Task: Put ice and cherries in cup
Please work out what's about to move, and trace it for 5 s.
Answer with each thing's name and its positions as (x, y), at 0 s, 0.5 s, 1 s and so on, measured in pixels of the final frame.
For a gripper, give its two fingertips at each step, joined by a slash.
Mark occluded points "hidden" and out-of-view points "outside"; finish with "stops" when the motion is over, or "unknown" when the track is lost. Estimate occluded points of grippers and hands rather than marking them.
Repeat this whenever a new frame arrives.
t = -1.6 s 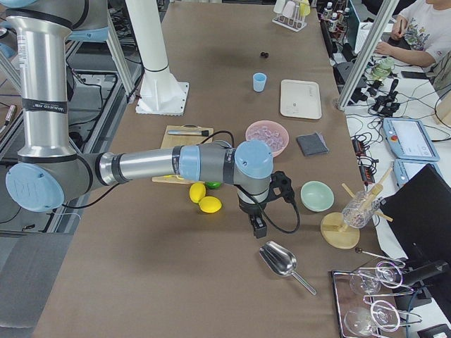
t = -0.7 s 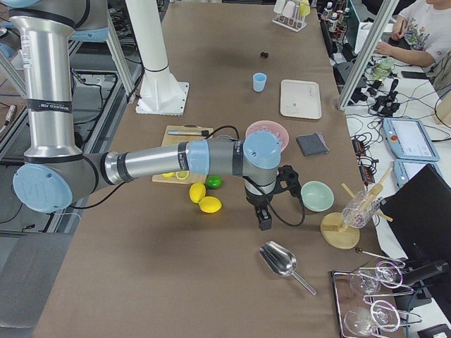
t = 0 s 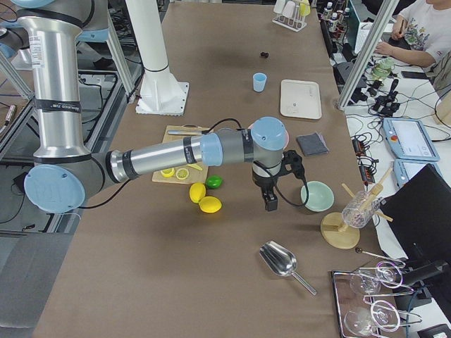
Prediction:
clear ice cube: hidden hidden (268, 146) (268, 146) (268, 146) (268, 146) (268, 146) (268, 146) (267, 145) (266, 143) (268, 119)
robot's right gripper: (261, 184)/(269, 206) (273, 138)/(283, 156) (270, 114)/(277, 129) (263, 120)/(270, 134) (263, 129)/(270, 142) (262, 133)/(269, 145) (262, 135)/(267, 146) (261, 139)/(265, 147) (261, 139)/(264, 145) (261, 140)/(264, 144) (262, 134)/(265, 138)

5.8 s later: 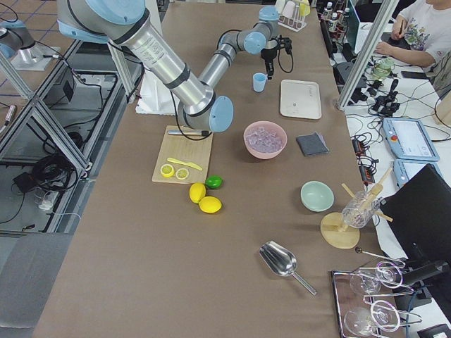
clear ice cube: (271, 78) (265, 75) (261, 73) hidden hidden hidden hidden hidden hidden hidden hidden
robot's right gripper: (268, 75)/(269, 79) (261, 68)/(262, 72) (261, 71)/(262, 75) (261, 72)/(262, 76) (264, 65)/(267, 76) (268, 91)/(272, 105) (265, 118)/(269, 133) (262, 129)/(266, 144) (259, 130)/(264, 144) (259, 133)/(263, 144) (260, 137)/(262, 141)

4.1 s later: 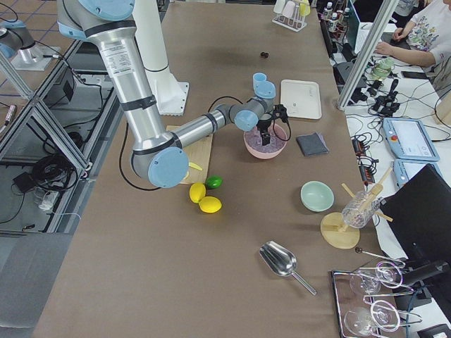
robot's right gripper: (259, 130)/(264, 144) (260, 134)/(263, 143) (261, 137)/(262, 140) (264, 124)/(266, 128) (266, 83)/(267, 86) (262, 67)/(262, 69) (261, 71)/(262, 73) (262, 71)/(264, 77) (275, 68)/(277, 79) (280, 103)/(282, 117) (274, 126)/(277, 141)

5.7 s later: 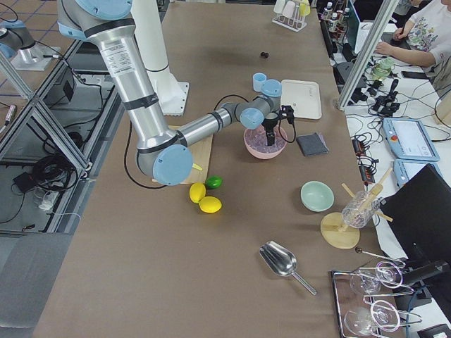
robot's right gripper: (266, 130)/(269, 145) (264, 134)/(267, 147) (265, 136)/(266, 144) (265, 136)/(266, 141) (264, 131)/(266, 135) (263, 97)/(264, 100) (263, 67)/(263, 70) (261, 71)/(262, 73) (261, 74)/(261, 76) (260, 71)/(261, 77) (269, 71)/(271, 83)

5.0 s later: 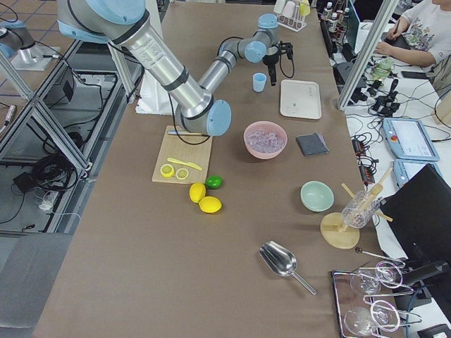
dark cherries: hidden (264, 55) (264, 55) (264, 55) (264, 55) (264, 55) (264, 55) (268, 53) (273, 51) (273, 58) (268, 68)
robot's left gripper: outside (271, 14)/(268, 20) (266, 33)/(263, 39) (268, 43)/(265, 49) (266, 47)/(264, 54) (265, 50)/(263, 57) (265, 53)/(264, 57) (265, 54)/(265, 56) (271, 50)/(271, 51) (277, 54)/(276, 54) (268, 70)/(268, 71)
robot's right gripper: (270, 73)/(272, 84) (281, 113)/(287, 129) (269, 157)/(279, 178) (257, 175)/(269, 196) (257, 175)/(269, 197) (253, 183)/(264, 205) (250, 198)/(259, 220) (250, 200)/(259, 222) stops

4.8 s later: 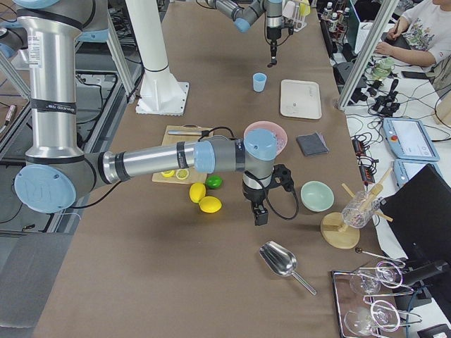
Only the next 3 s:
dark cherries: (271, 64) (264, 72) (260, 77) hidden hidden hidden hidden
robot's left gripper: (272, 63)/(272, 64) (265, 73)/(264, 74) (262, 73)/(262, 75) (264, 57)/(264, 63) (268, 22)/(267, 28) outside outside

